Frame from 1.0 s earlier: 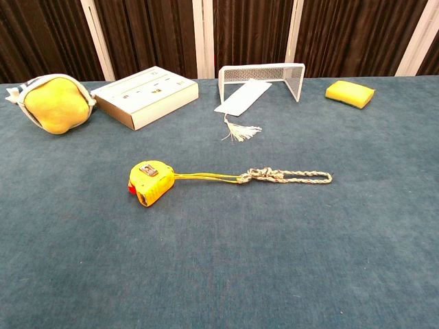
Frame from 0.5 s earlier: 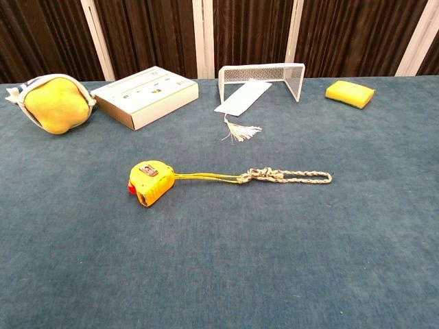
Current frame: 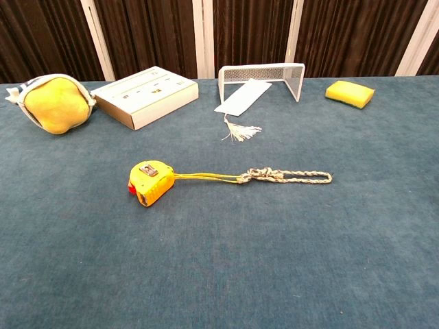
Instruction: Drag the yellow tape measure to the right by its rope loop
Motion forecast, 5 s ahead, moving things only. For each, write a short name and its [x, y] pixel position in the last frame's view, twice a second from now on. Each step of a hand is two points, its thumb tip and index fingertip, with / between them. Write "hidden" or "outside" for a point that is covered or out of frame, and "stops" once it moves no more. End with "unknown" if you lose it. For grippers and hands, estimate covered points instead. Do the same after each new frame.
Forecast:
yellow tape measure: [152, 182] [152, 182] [152, 182] [152, 182] [152, 182] [152, 182] [152, 182] [152, 182] [157, 182] [172, 182] [212, 179]
braided rope loop: [283, 176] [283, 176] [283, 176] [283, 176] [283, 176] [283, 176] [284, 176] [283, 177] [289, 170] [307, 153] [344, 138]
white and black robot hand: outside [387, 149]/[366, 113] [340, 174]/[333, 153] [329, 180]/[324, 164] [320, 181]/[318, 169] [322, 184]/[320, 175] [323, 185]/[322, 179] [322, 185]/[324, 181] [330, 174]/[332, 171] [353, 147]/[356, 143] [394, 124]/[396, 120]

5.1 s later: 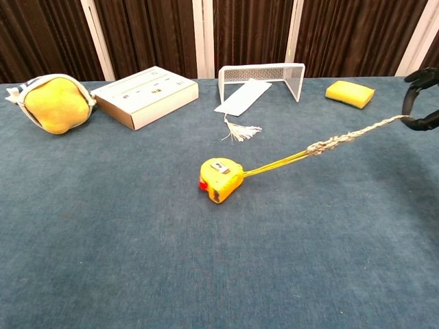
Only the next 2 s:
yellow tape measure: [222, 179] [275, 175] [366, 164] [393, 162] [393, 162]
braided rope loop: [353, 135] [399, 121] hidden hidden hidden

